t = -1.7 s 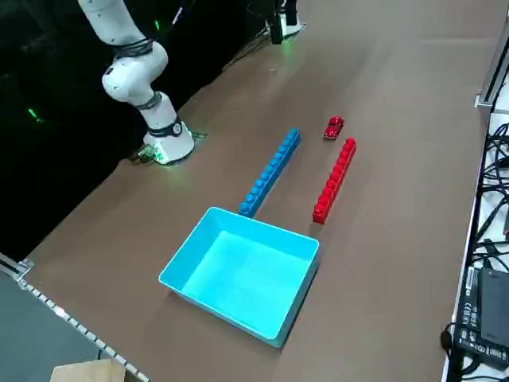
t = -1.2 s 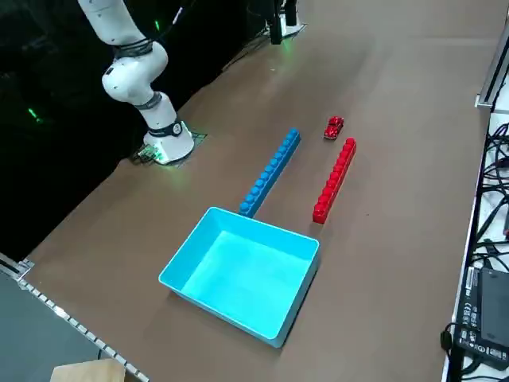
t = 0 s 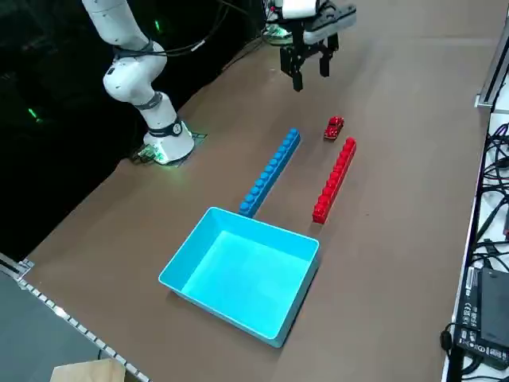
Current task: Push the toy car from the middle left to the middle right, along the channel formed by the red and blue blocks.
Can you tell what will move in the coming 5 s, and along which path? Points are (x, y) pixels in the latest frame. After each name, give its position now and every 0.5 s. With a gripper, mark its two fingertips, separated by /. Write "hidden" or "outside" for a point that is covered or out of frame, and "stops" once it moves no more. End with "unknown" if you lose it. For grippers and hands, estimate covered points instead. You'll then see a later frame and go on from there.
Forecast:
gripper: (297, 90)/(324, 76) (302, 100)/(332, 91) (310, 112)/(339, 108) (317, 114)/(340, 113) (318, 118)/(338, 120) (321, 122)/(339, 124) (322, 123)/(339, 125) (322, 125)/(339, 127) (325, 126)/(340, 127) stops

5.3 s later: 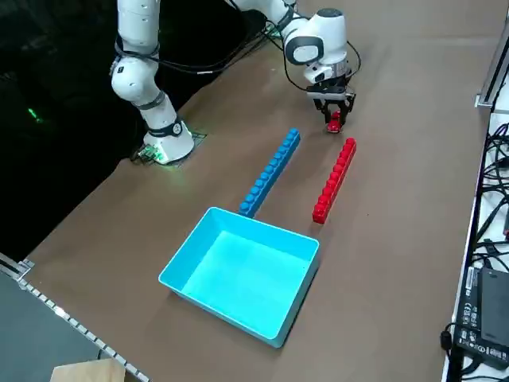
red toy car: (336, 121) (337, 118) (338, 115) (339, 114) (340, 112) (341, 110) (342, 109) (342, 109) (332, 129) (312, 167) (302, 188)
gripper: (329, 123)/(342, 124) (331, 120)/(343, 120) (332, 117)/(344, 118) (333, 115)/(345, 116) (334, 114)/(346, 114) (336, 111)/(348, 112) (338, 107)/(351, 107) (339, 106)/(353, 107) (336, 95)/(359, 96) (337, 67)/(362, 65) (330, 50)/(359, 43)

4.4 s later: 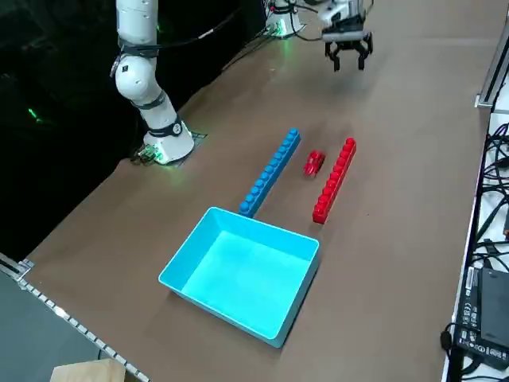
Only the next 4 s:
red toy car: (314, 163) (304, 184) (293, 206) (286, 220) stops
gripper: (337, 71)/(363, 70) (332, 53)/(360, 47) (325, 43)/(354, 31) (320, 38)/(344, 23) (309, 43)/(327, 26) (301, 42)/(317, 24) (291, 45)/(309, 26) (276, 44)/(292, 27) (270, 47)/(286, 31)

